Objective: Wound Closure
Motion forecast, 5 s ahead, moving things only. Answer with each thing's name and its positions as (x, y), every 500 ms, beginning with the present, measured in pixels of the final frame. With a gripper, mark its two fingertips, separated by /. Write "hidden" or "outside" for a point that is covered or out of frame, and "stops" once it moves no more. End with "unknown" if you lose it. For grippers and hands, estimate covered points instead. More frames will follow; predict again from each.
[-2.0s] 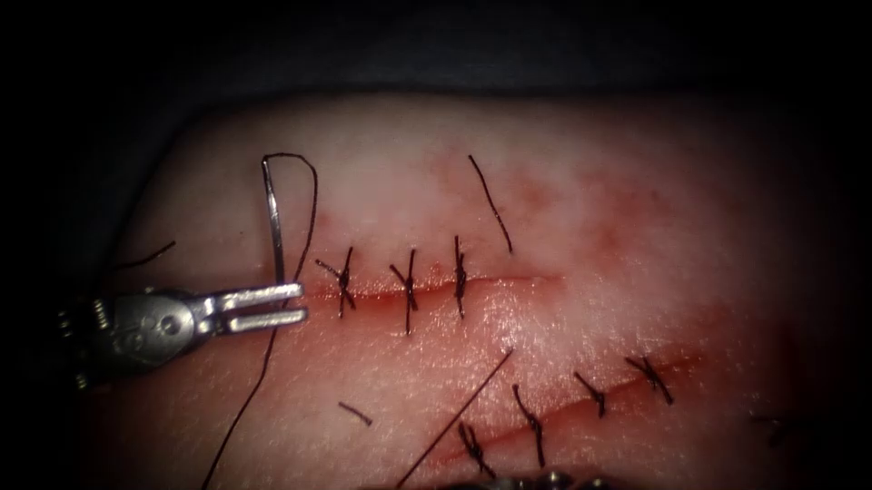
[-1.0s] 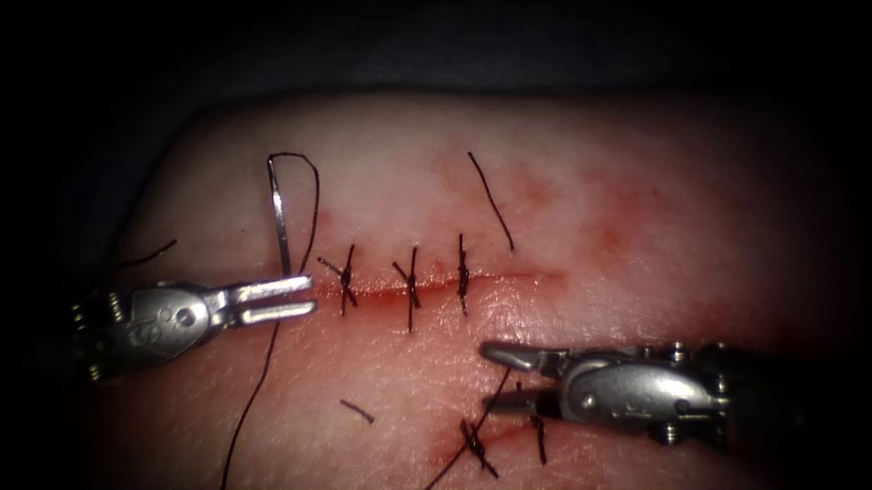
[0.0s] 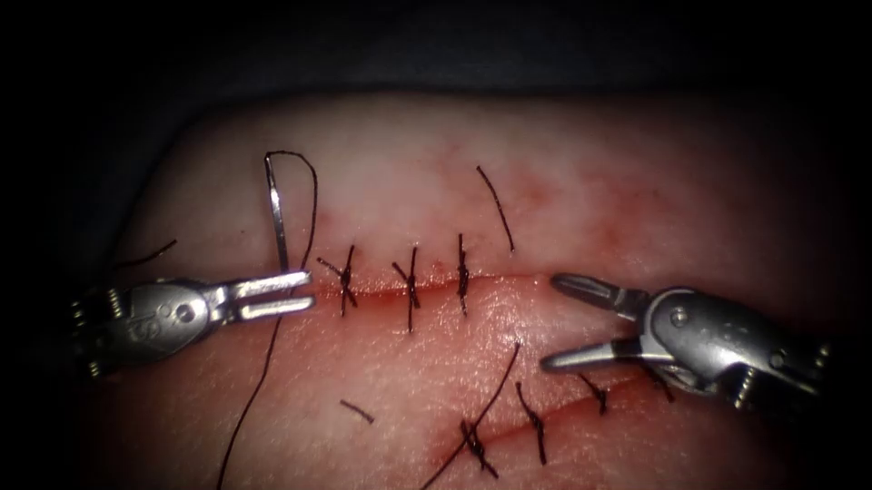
curved suture needle: (279, 220) (280, 220) (279, 218) (271, 207) (270, 180) (267, 174) (249, 295) (259, 329) stops
left gripper: (309, 278)/(312, 302) (311, 278)/(314, 303) (311, 274)/(314, 300) (305, 257)/(308, 281) (305, 220)/(310, 242) (295, 186)/(312, 225) (225, 219)/(289, 357) (120, 318)/(155, 459) (361, 406)/(381, 488) (451, 479)/(447, 488) (419, 441)/(428, 488)
right gripper: (552, 280)/(542, 365) (525, 233)/(503, 291) (502, 194)/(473, 226) (491, 183)/(481, 199) (498, 161)/(485, 191) (522, 138)/(495, 195) (561, 133)/(540, 192) (549, 152)/(526, 210) (549, 167)/(526, 227) (545, 177)/(523, 235) (544, 210)/(528, 275)

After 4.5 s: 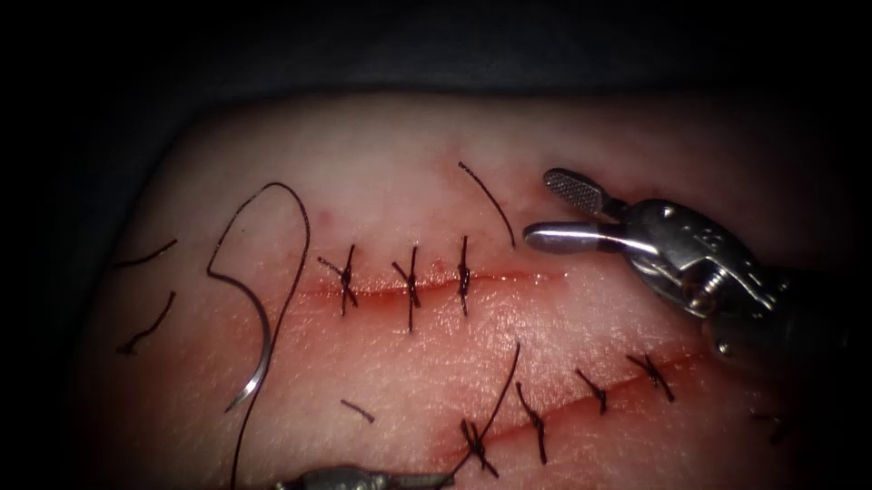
long black suture thread: (316, 347) (316, 347) (316, 347) (319, 347) (320, 347) (320, 347) (323, 347) (323, 347) (323, 345) (327, 344) (337, 341)
left gripper: (451, 479)/(447, 488) (419, 441)/(428, 488) (387, 402)/(409, 488) (440, 452)/(445, 476) (445, 454)/(446, 466) (432, 436)/(433, 445) (467, 467)/(469, 473) (484, 435)/(488, 444) (486, 388)/(490, 401) (476, 359)/(496, 396) (437, 344)/(490, 451)
right gripper: (545, 177)/(523, 235) (544, 210)/(528, 275) (544, 243)/(532, 315) (541, 255)/(531, 328) (540, 260)/(529, 326) (540, 260)/(529, 321) (536, 267)/(524, 320) (532, 283)/(521, 351) (507, 299)/(499, 363) (490, 321)/(488, 350) (508, 312)/(506, 325)

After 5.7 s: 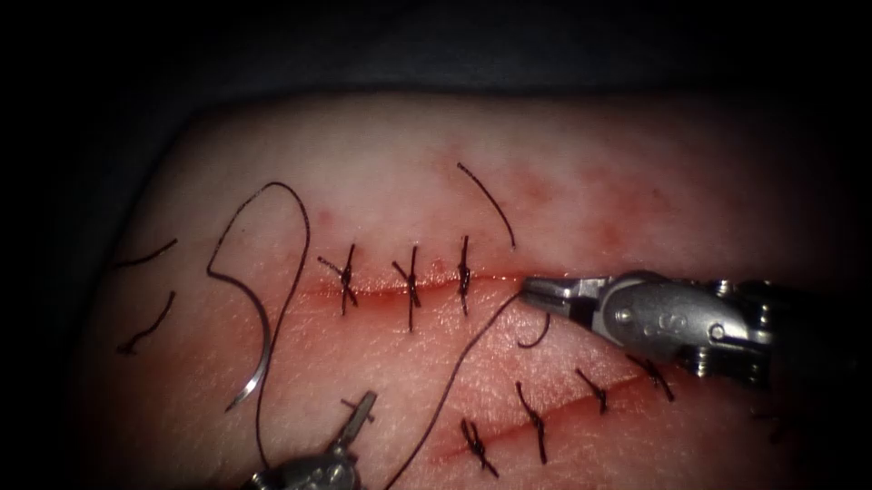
long black suture thread: (349, 336) (349, 336) (354, 322) (360, 302) (362, 276) (368, 275) (379, 281) (389, 286) (396, 297) (384, 290) (373, 271)
left gripper: (373, 393)/(436, 488) (376, 426)/(422, 488) (384, 407)/(409, 442) (390, 355)/(395, 369) (377, 298)/(383, 313) (391, 287)/(396, 302) (429, 288)/(435, 302) (466, 289)/(473, 302) (483, 310)/(489, 323) (455, 290)/(461, 304) (443, 242)/(447, 256)
right gripper: (523, 284)/(522, 297) (523, 281)/(522, 294) (526, 287)/(524, 301) (535, 299)/(533, 314) (578, 219)/(565, 308) (514, 203)/(512, 218) (485, 214)/(482, 229) (456, 225)/(452, 240) (452, 213)/(440, 265) (434, 228)/(429, 301) (448, 314)/(458, 357)

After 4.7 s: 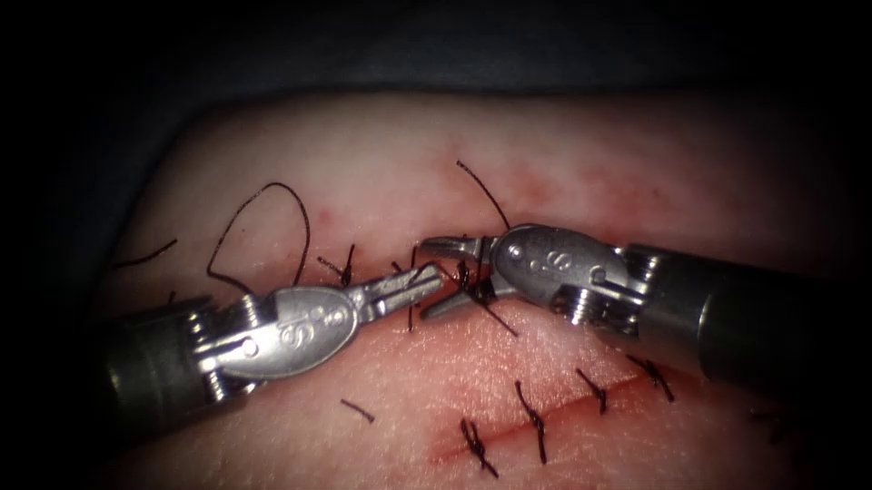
long black suture thread: (375, 282) (372, 264) (379, 261) (392, 278) (391, 287) (399, 297) (402, 293) (404, 289) (406, 287) stops
left gripper: (435, 268)/(441, 283) (448, 225)/(451, 238) (455, 215)/(458, 229) (476, 234)/(478, 246) (466, 265)/(469, 276) (485, 291)/(488, 302) (496, 279)/(499, 289) (506, 266)/(510, 276) (513, 257)/(517, 267) (514, 255)/(518, 265) (493, 245)/(497, 256)
right gripper: (420, 245)/(422, 316) (467, 359)/(481, 385) (458, 367)/(466, 380) (437, 305)/(484, 370) (444, 287)/(476, 355) (462, 240)/(455, 299) (477, 217)/(457, 274) (492, 194)/(459, 249) (505, 177)/(463, 228) (514, 170)/(469, 214) (506, 188)/(485, 208)

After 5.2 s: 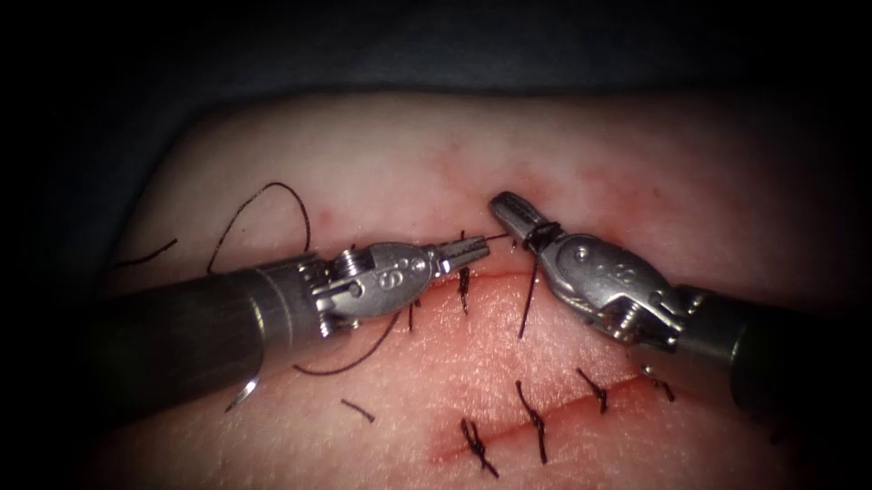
long black suture thread: (399, 280) (384, 229) (392, 196) (396, 188) (399, 180) (398, 181) (395, 214) (397, 259) (404, 283) (411, 288) (416, 275)
left gripper: (485, 241)/(489, 252) (477, 118)/(481, 131) (474, 46)/(480, 57) (487, 27)/(492, 37) (499, 8)/(503, 17) (493, 7)/(497, 16) (465, 93)/(468, 104) (440, 201)/(443, 214) (447, 266)/(449, 280) (474, 297)/(475, 310) (506, 265)/(503, 275)
right gripper: (503, 195)/(492, 206) (512, 250)/(500, 263) (516, 309)/(504, 320) (519, 322)/(506, 333) (522, 335)/(509, 346) (518, 352)/(505, 363) (547, 359)/(512, 405) (544, 342)/(520, 376) (503, 299)/(499, 312) (473, 264)/(474, 280) (486, 311)/(496, 324)

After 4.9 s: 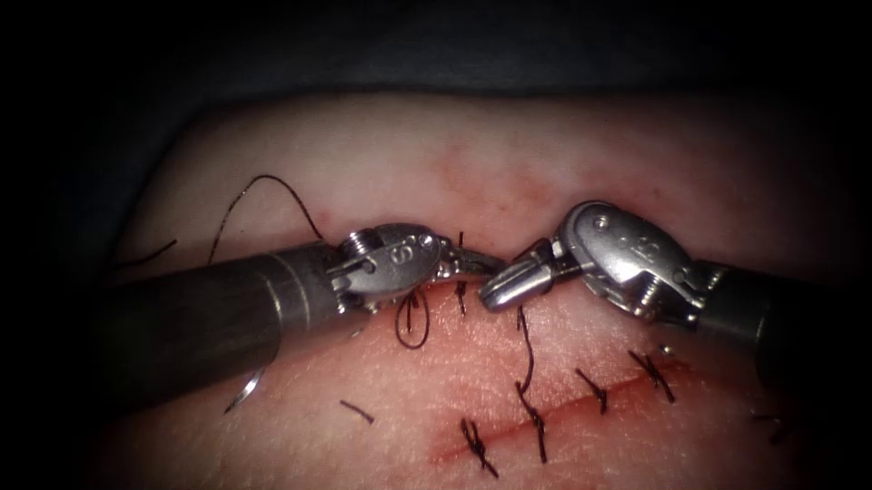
long black suture thread: (416, 275) (417, 276) (417, 278) (416, 285) (411, 301) (402, 325) (394, 358) (379, 367) (381, 354) (395, 305) (386, 253)
left gripper: (507, 265)/(504, 275) (501, 264)/(500, 276) (498, 268)/(498, 280) (492, 290)/(492, 302) (489, 350)/(489, 363) (496, 451)/(495, 463) (495, 483)/(493, 485) (459, 488)/(457, 488) (480, 488)/(478, 488) (463, 357)/(461, 374) (465, 237)/(463, 256)
right gripper: (481, 294)/(489, 308) (507, 377)/(523, 390) (509, 382)/(536, 402) (514, 362)/(536, 378) (518, 325)/(528, 334) (508, 268)/(518, 282) (504, 245)/(513, 258) (492, 232)/(500, 244) (486, 186)/(518, 242) (591, 129)/(617, 206) (503, 241)/(505, 256)

